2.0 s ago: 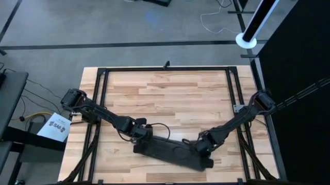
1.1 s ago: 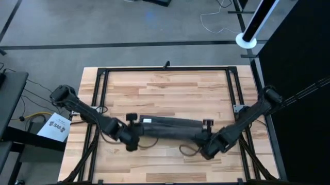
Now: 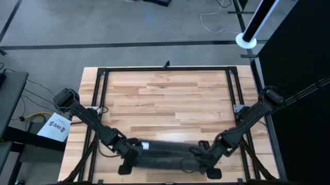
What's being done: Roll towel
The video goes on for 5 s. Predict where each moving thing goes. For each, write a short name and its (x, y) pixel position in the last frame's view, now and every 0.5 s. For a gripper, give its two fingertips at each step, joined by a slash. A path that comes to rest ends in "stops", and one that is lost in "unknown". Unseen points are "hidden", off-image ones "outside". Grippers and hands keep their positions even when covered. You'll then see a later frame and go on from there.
dark gray towel: (170, 156) (169, 166) (168, 165) (168, 164) (168, 163) (168, 163) (168, 162) (167, 161) (167, 159) stops
robot's left gripper: (134, 166)/(133, 167) (135, 160)/(135, 161) (137, 157)/(137, 157) (138, 156)/(138, 156) (139, 156)/(138, 157) (139, 155)/(139, 155) (140, 152)/(140, 153) (141, 151)/(141, 152) (141, 148)/(141, 149) (139, 143)/(140, 147) (137, 141)/(138, 146)
robot's right gripper: (203, 171)/(203, 171) (203, 166)/(203, 165) (203, 162)/(203, 161) (201, 158)/(200, 158) (199, 157)/(199, 156) (198, 157)/(198, 157) (199, 157)/(199, 157) (202, 157)/(202, 156) (201, 156)/(201, 155) (203, 153)/(201, 148) (210, 149)/(208, 144)

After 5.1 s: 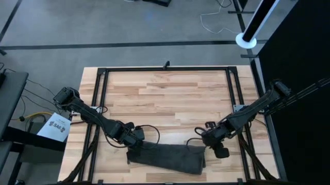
dark gray towel: (167, 158) (167, 158) (167, 158) (167, 157) (168, 156) (168, 153) (168, 150) (168, 150) (168, 137) (169, 121) (170, 114)
robot's left gripper: (137, 141)/(138, 146) (148, 153)/(147, 159) (141, 151)/(141, 153) (139, 149)/(139, 149) (144, 153)/(144, 153) (140, 149)/(140, 149) (142, 151)/(142, 151) (150, 156)/(150, 156) (152, 141)/(152, 141) (153, 124)/(153, 124) (152, 113)/(152, 113)
robot's right gripper: (210, 149)/(208, 143) (204, 163)/(201, 157) (191, 163)/(190, 159) (197, 160)/(197, 160) (202, 160)/(202, 160) (202, 160)/(202, 160) (200, 152)/(200, 152) (188, 156)/(188, 156) (186, 140)/(186, 140) (186, 121)/(186, 121) (190, 117)/(190, 117)

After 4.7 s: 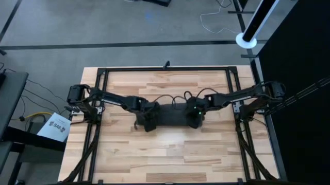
robot's left gripper: (153, 119)/(153, 119) (147, 107)/(147, 107) (125, 98)/(125, 98) (116, 94)/(116, 94) (118, 101)/(118, 101) (128, 109)/(128, 109) stops
robot's right gripper: (186, 117)/(186, 117) (194, 116)/(194, 116) (213, 103)/(213, 103) (228, 92)/(228, 92) (219, 94)/(219, 94) (208, 97)/(208, 97) stops

